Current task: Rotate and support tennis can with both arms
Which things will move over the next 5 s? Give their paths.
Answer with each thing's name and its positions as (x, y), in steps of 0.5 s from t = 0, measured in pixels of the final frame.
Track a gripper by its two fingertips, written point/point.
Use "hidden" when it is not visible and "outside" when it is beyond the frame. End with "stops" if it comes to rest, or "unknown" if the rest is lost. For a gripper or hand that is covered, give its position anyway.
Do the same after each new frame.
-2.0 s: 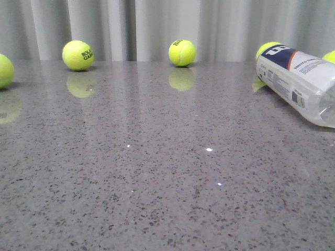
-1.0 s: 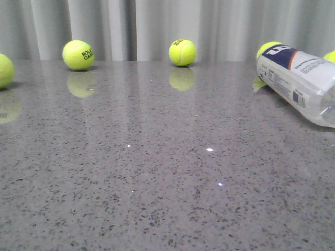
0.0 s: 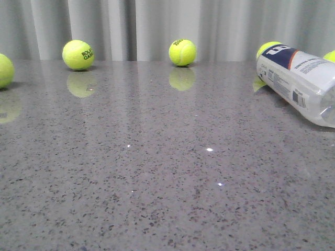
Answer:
white and blue tennis can: (302, 84) (302, 84) (302, 79) (301, 72) (301, 64) (251, 42) (195, 64) (185, 85) stops
robot's right gripper: outside outside (319, 12)/outside (289, 67)/(330, 72) (292, 71)/(325, 75) (231, 31)/(241, 21) (184, 77)/(179, 59) (182, 92)/(177, 74) (182, 96)/(177, 74) (182, 96)/(177, 74) (182, 83)/(178, 60)

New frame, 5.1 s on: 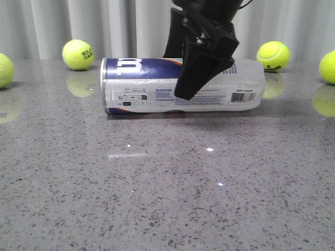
robot's right gripper: (182, 81)/(178, 58) (182, 78)/(178, 55) (184, 47)/(182, 25) outside outside outside outside outside outside stops

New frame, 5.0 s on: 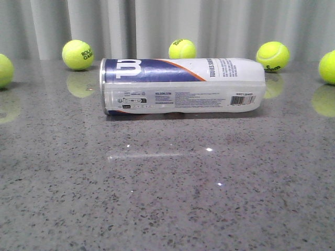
white and blue tennis can: (182, 86) (182, 86) (182, 86) (182, 86) (180, 77) (122, 44) (39, 11) (5, 36) (2, 75) hidden hidden
robot's left gripper: outside outside (11, 40)/(38, 9) (96, 82)/(117, 50) (127, 76)/(132, 68) outside outside outside outside outside outside

